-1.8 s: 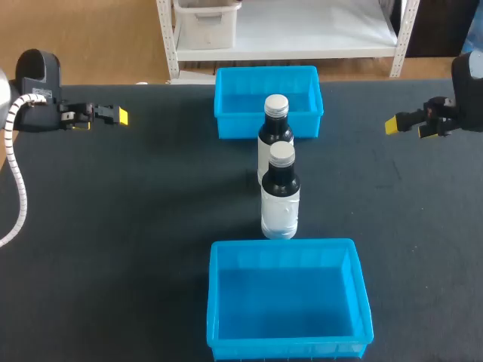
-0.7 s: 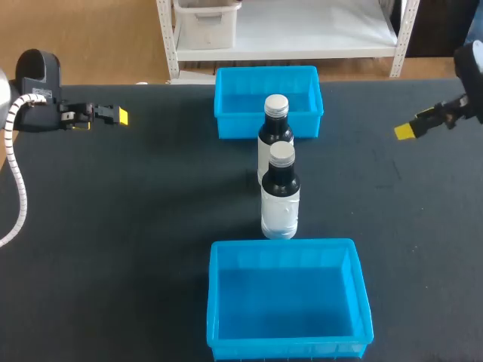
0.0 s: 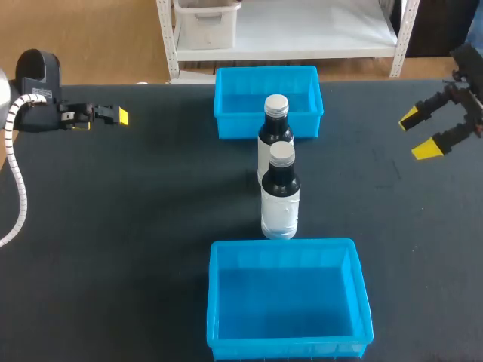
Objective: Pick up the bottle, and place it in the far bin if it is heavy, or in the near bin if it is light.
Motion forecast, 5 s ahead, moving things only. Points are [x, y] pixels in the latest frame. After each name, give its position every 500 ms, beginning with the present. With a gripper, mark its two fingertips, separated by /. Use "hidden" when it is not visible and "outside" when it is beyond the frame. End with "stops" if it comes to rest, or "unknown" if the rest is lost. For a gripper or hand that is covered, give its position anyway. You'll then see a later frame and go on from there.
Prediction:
robot's right gripper: [413, 154]/[402, 128] [403, 166]/[390, 136] [383, 181]/[378, 144] [357, 182]/[349, 145] [334, 188]/[327, 150] [308, 190]/[301, 152] [295, 191]/[289, 155] [284, 190]/[279, 154] [276, 191]/[274, 156] [275, 191]/[273, 157] [275, 184]/[274, 164]

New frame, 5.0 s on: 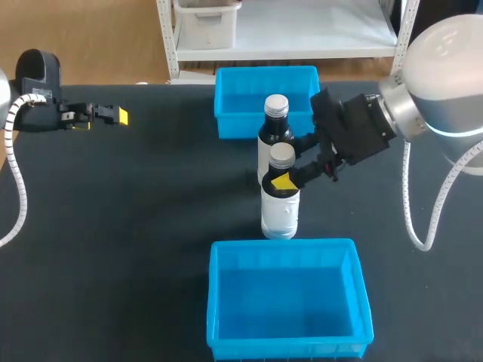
dark bottle with white label: [281, 194] [281, 193] [281, 192] [281, 193] [282, 193] [282, 194] [281, 194] [281, 194] [285, 188] [288, 182] [302, 160]
robot's right gripper: [275, 184]/[274, 164] [274, 185]/[273, 163] [274, 180]/[274, 163] [274, 180]/[273, 163] [277, 183]/[276, 165] [276, 183]/[275, 165] [276, 183]/[275, 166] [276, 183]/[275, 166] [276, 181]/[275, 164] [281, 171]/[280, 153] [296, 147]/[296, 130]

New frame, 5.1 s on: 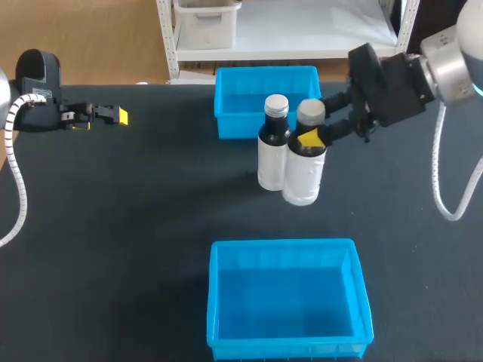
dark bottle with white label: [306, 155] [326, 137] [351, 129] [366, 125] [368, 124] [359, 107] [331, 71] [307, 59] [281, 58] [259, 58] [247, 62]
robot's right gripper: [300, 141]/[300, 124] [321, 123]/[321, 106] [351, 114]/[350, 97] [366, 111]/[365, 95] [367, 111]/[366, 95] [359, 91]/[358, 75] [327, 55]/[328, 39] [304, 42]/[305, 28] [276, 43]/[277, 29] [252, 44]/[253, 30] [239, 46]/[239, 33]

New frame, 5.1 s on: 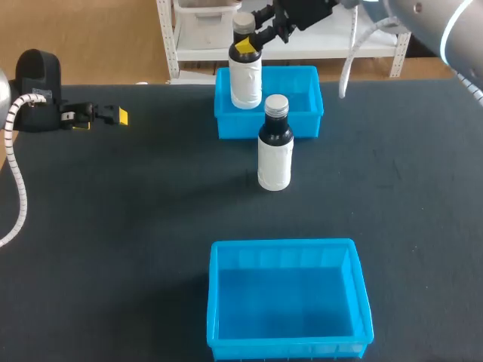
dark bottle with white label: [245, 63] [241, 71] [240, 76] [239, 80] [239, 82] [240, 84] [241, 85] stops
robot's right gripper: [238, 48]/[238, 35] [232, 56]/[233, 43] [230, 63]/[231, 50] [231, 67]/[232, 54] [231, 68]/[232, 56] [231, 69]/[233, 57] [232, 72]/[233, 59] [232, 73]/[234, 61] [231, 79]/[236, 55] [248, 70]/[254, 45] [288, 62]/[292, 39]

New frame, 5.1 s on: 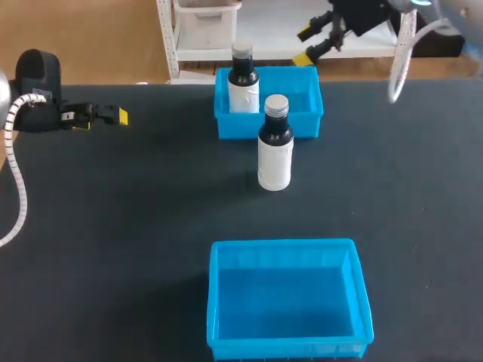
robot's right gripper: [296, 62]/[300, 40] [332, 74]/[330, 50] [336, 99]/[330, 74] [332, 125]/[326, 98] [304, 137]/[305, 105] [300, 133]/[297, 103] [289, 134]/[285, 104] [279, 138]/[275, 109] [271, 140]/[270, 111] [270, 140]/[269, 111] [269, 130]/[269, 116]

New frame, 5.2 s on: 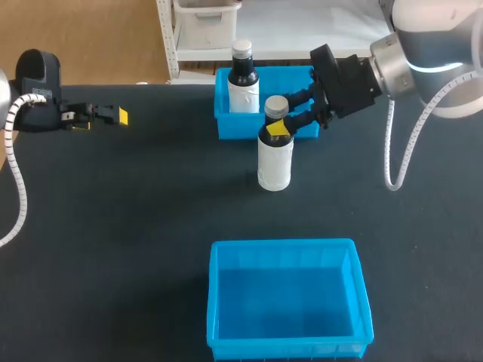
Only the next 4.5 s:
dark bottle with white label: [275, 145] [275, 145] [275, 145] [276, 141] [277, 138] [278, 134] [282, 127] [284, 122] [285, 121] [293, 120]
robot's right gripper: [269, 130]/[269, 116] [269, 132]/[269, 116] [268, 131]/[268, 117] [269, 128]/[269, 115] [271, 127]/[270, 114] [272, 118]/[272, 105] [275, 111]/[275, 96] [279, 106]/[278, 92] [279, 106]/[279, 92] [285, 105]/[285, 91]

